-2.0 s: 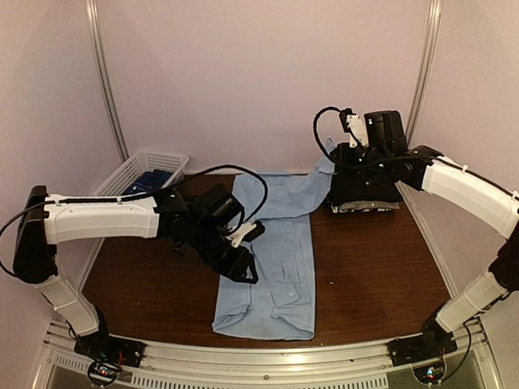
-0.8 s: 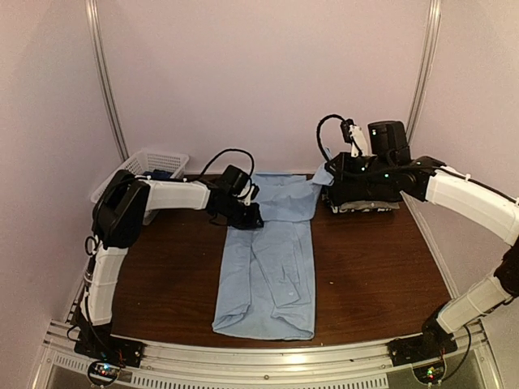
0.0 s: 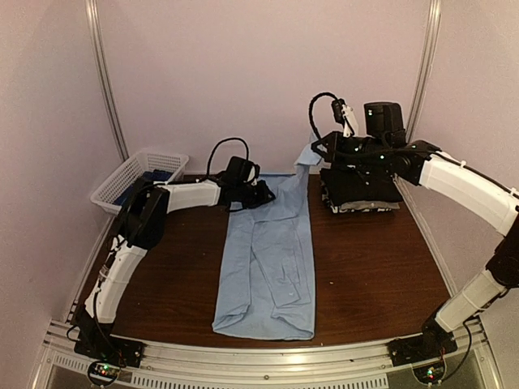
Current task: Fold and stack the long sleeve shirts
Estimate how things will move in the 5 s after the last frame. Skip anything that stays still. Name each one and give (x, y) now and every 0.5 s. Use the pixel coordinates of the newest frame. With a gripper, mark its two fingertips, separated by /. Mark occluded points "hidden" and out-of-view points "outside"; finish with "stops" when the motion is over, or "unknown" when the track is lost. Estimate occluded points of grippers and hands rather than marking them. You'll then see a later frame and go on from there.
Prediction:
robot's left gripper: (270, 199)/(275, 197) (275, 195)/(280, 193) (272, 198)/(277, 195) (278, 186)/(282, 183) (277, 193)/(281, 190) (273, 192)/(277, 188) (264, 194)/(270, 189) (247, 185)/(257, 179) (217, 185)/(229, 178) (207, 233)/(219, 228) (215, 254)/(226, 252)
robot's right gripper: (312, 147)/(312, 147) (293, 149)/(293, 149) (287, 166)/(287, 166) (271, 184)/(271, 184) (274, 185)/(274, 185) (275, 200)/(276, 200) (277, 207)/(278, 207) (279, 212)/(281, 211) (257, 265)/(258, 264) (247, 285)/(251, 282) (242, 293)/(252, 287)

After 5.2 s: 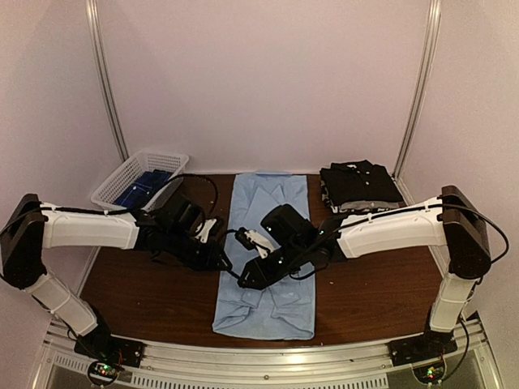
robot's left gripper: (223, 268)/(231, 268) (220, 315)/(227, 316) (221, 329)/(228, 330) (217, 310)/(225, 311) (210, 279)/(217, 279) (216, 281)/(223, 280) (211, 285)/(218, 285) (206, 292)/(213, 291) (208, 293)/(216, 292) (207, 299)/(216, 298) (206, 300)/(216, 299)
robot's right gripper: (239, 285)/(247, 281) (234, 284)/(240, 282) (235, 295)/(240, 294) (243, 271)/(250, 270) (289, 265)/(296, 265) (288, 249)/(295, 250) (271, 212)/(276, 214) (277, 219)/(282, 222) (291, 212)/(298, 215) (303, 263)/(312, 265) (310, 290)/(321, 292)

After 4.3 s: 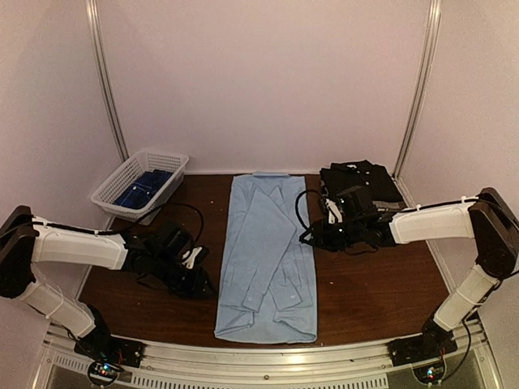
light blue long sleeve shirt: (267, 263) (267, 263) (267, 263) (267, 263) (267, 263) (267, 263) (267, 260) (267, 251) (267, 236) (267, 226) (268, 225)
robot's left gripper: (207, 296)/(216, 295) (206, 300)/(216, 299) (206, 301)/(216, 300) (210, 304)/(219, 303) (217, 302)/(226, 302) (223, 306)/(227, 306) (224, 308)/(225, 308) (227, 298)/(227, 298) (234, 255)/(234, 255) (234, 244)/(234, 244) (234, 239)/(234, 239)
robot's right gripper: (300, 239)/(308, 242) (307, 278)/(317, 280) (311, 300)/(322, 302) (310, 303)/(320, 306) (308, 304)/(315, 306) (308, 306)/(311, 307) (307, 309)/(307, 309) (302, 292)/(302, 292) (299, 242)/(299, 242) (298, 230)/(298, 230) (303, 231)/(303, 231)

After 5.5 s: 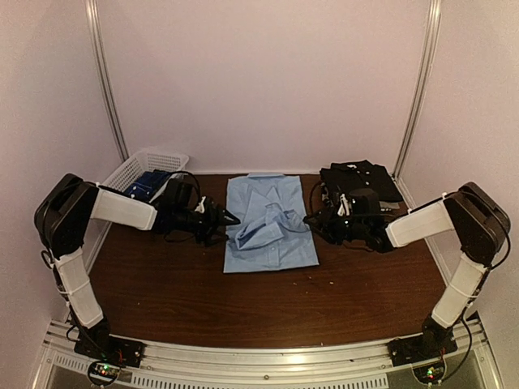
robot's left gripper: (228, 237)/(239, 222) (219, 226)/(233, 213) (219, 245)/(223, 244) (227, 255)/(227, 254) (246, 226)/(247, 226) (245, 219)/(245, 219) (239, 196)/(242, 195) (227, 233)/(229, 233) (225, 228)/(227, 228) (232, 234)/(235, 233) (233, 250)/(235, 250)
robot's right gripper: (305, 219)/(312, 228) (307, 220)/(317, 226) (262, 253)/(267, 252) (242, 233)/(248, 232) (246, 207)/(257, 207) (271, 214)/(283, 214) (283, 230)/(296, 229) (282, 217)/(300, 216) (274, 245)/(291, 243) (283, 229)/(297, 229) (292, 215)/(298, 216)

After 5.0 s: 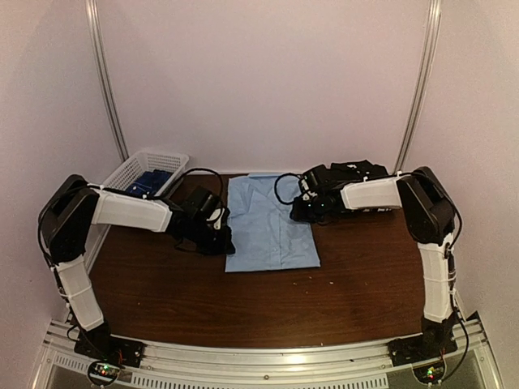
light blue long sleeve shirt: (268, 225) (268, 225) (268, 225) (268, 225) (268, 225) (268, 225) (268, 232) (267, 246) (265, 239) (267, 232) (270, 261)
robot's left gripper: (232, 251)/(234, 251) (223, 261)/(225, 261) (217, 267)/(221, 266) (218, 273)/(225, 272) (221, 275)/(228, 273) (226, 271)/(232, 270) (230, 274)/(230, 274) (222, 296)/(222, 296) (214, 263)/(215, 263) (229, 205)/(229, 205) (229, 237)/(230, 237)
robot's right gripper: (292, 215)/(298, 216) (301, 213)/(308, 215) (317, 225)/(327, 228) (314, 259)/(324, 261) (312, 263)/(321, 265) (310, 262)/(317, 264) (313, 268)/(313, 268) (317, 288)/(317, 288) (317, 247)/(317, 247) (301, 205)/(301, 205) (303, 237)/(303, 237)

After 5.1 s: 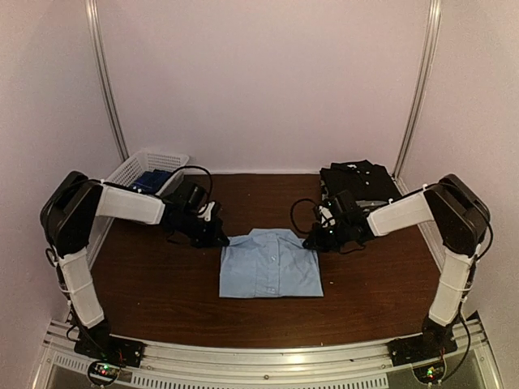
light blue long sleeve shirt: (270, 266) (273, 269) (267, 264) (264, 263) (264, 263) (265, 260) (278, 251) stops
robot's left gripper: (227, 243)/(228, 243) (224, 239)/(224, 239) (219, 235)/(219, 234) (192, 237)/(206, 232) (219, 238)/(221, 238) (224, 237)/(226, 236) (221, 236)/(223, 236) (218, 230)/(220, 230) (229, 240)/(233, 239) (227, 251)/(236, 248) (227, 256)/(238, 253)
robot's right gripper: (305, 244)/(305, 244) (313, 232)/(313, 232) (308, 220)/(313, 222) (292, 224)/(301, 225) (254, 239)/(261, 238) (262, 233)/(270, 234) (286, 222)/(292, 224) (297, 215)/(304, 219) (305, 219)/(311, 223) (305, 216)/(314, 219) (286, 237)/(296, 238)

